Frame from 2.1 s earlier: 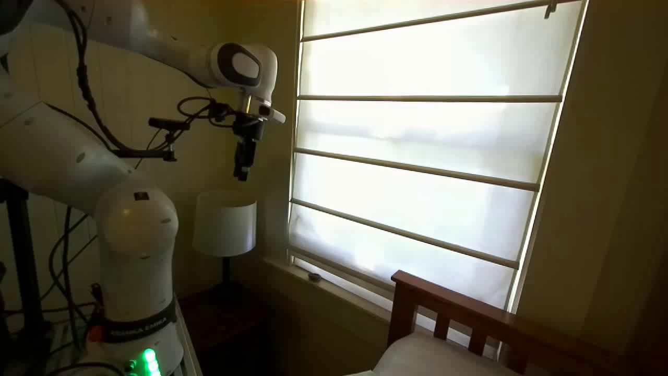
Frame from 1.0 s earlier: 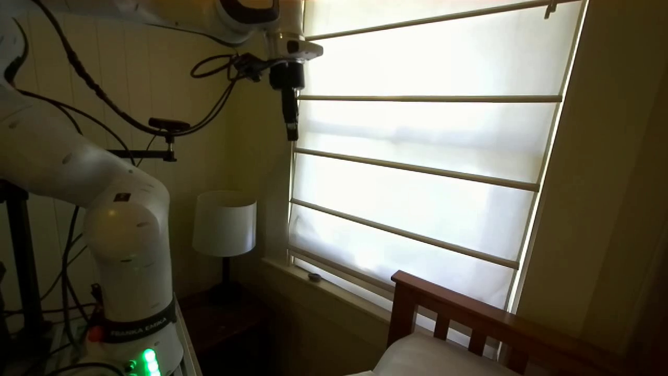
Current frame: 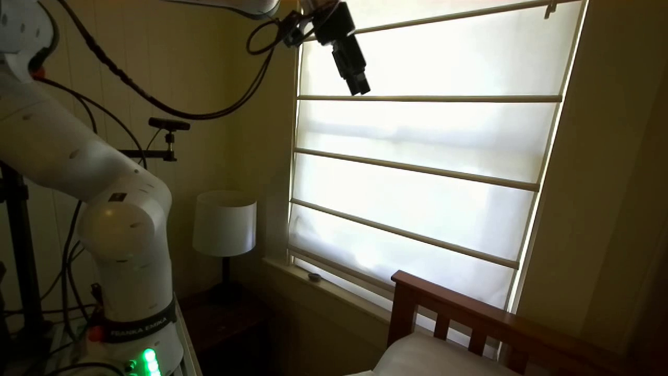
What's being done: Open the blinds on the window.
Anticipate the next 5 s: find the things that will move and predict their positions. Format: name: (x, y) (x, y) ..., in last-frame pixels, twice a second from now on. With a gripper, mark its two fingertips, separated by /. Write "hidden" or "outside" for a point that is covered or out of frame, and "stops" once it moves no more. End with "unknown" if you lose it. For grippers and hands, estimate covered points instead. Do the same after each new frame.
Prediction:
gripper: (365, 93)/(357, 94) (451, 18)/(425, 33) (460, 16)/(434, 31) outside outside outside outside outside outside outside outside

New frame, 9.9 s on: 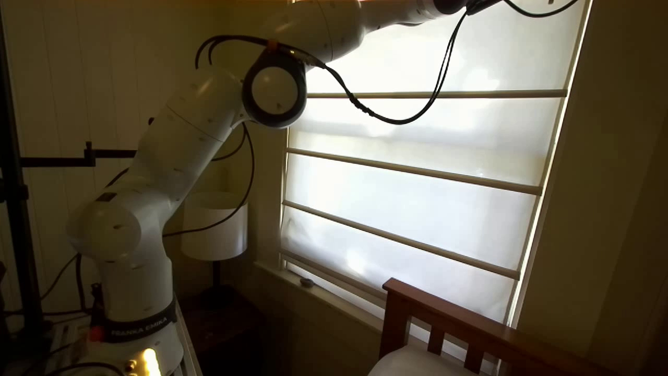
white roman blind: (423, 149) (423, 149) (423, 149) (423, 149) (423, 149) (423, 149) (423, 148) (423, 142) (424, 132) (424, 125) (424, 124)
pull cord with tassels: (551, 1) (547, 2) hidden (536, 7) (536, 25) (527, 37) (520, 50) (528, 73) (518, 102) (512, 117) (515, 125)
gripper: outside outside outside outside (544, 13)/(543, 13) (522, 50)/(521, 50) (518, 53)/(518, 53) (525, 102)/(524, 102) (505, 164)/(504, 164) (489, 194)/(489, 194) (490, 204)/(490, 204)

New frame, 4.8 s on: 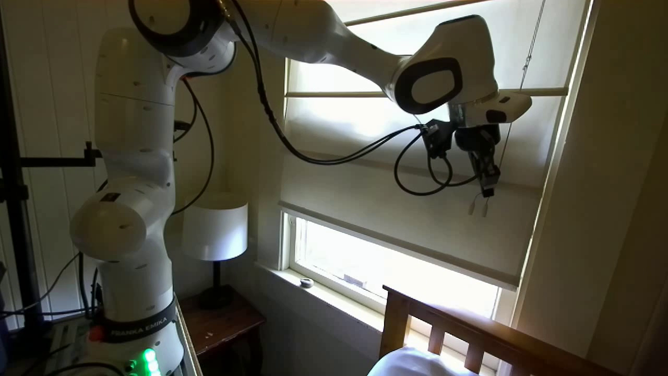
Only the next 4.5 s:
white roman blind: (424, 125) (424, 121) (425, 111) (425, 108) (425, 106) (425, 100) (426, 98) stops
pull cord with tassels: (512, 117) (518, 138) (511, 165) (514, 172) (516, 179) (520, 189) (522, 193) (527, 194) (508, 193) (486, 192)
gripper: (490, 194)/(489, 194) (486, 240)/(486, 240) (467, 295)/(467, 294) (460, 308)/(460, 308) (463, 325)/(463, 324) (453, 363)/(453, 363) outside outside outside/(464, 371) unknown

